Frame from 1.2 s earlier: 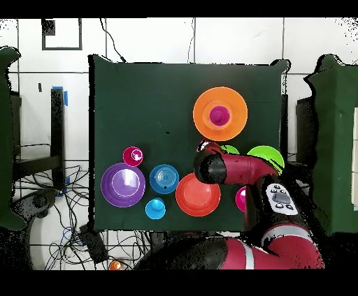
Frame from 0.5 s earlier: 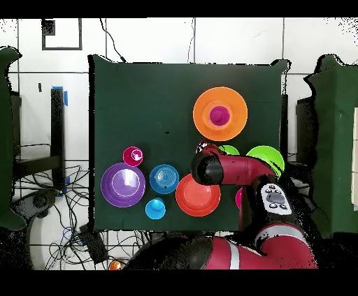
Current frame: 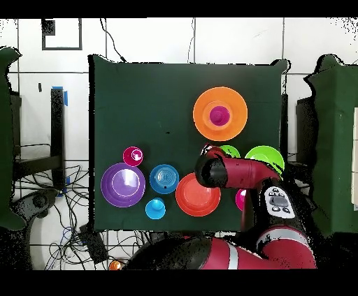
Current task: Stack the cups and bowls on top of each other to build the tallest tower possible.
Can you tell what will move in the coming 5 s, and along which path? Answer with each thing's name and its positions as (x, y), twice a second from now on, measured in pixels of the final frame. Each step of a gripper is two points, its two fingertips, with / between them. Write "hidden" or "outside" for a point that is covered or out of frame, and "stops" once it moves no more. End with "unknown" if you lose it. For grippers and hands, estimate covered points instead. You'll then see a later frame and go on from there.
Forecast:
small green bowl: (227, 160) (228, 161) (228, 162) (229, 163) (231, 163) hidden hidden hidden (259, 132) (271, 109) (270, 95)
gripper: (215, 147)/(224, 152) (215, 150)/(224, 155) (211, 155)/(220, 160) (219, 157)/(219, 157) (220, 155)/(220, 155) (225, 151)/(225, 151) (226, 147)/(226, 147) (233, 137)/(233, 137) (248, 122)/(248, 122) (264, 97)/(264, 97) (260, 86)/(260, 86)

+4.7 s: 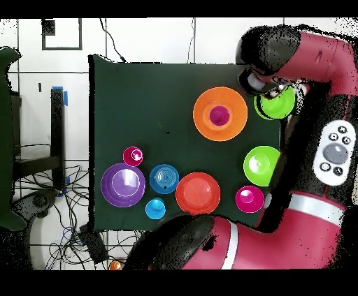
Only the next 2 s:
small green bowl: (275, 100) (267, 92) (256, 84) (253, 76) (257, 71)
gripper: (264, 90)/(264, 90) (257, 86)/(257, 86) (245, 79)/(245, 79) (245, 71)/(245, 71) (250, 62)/(250, 62)

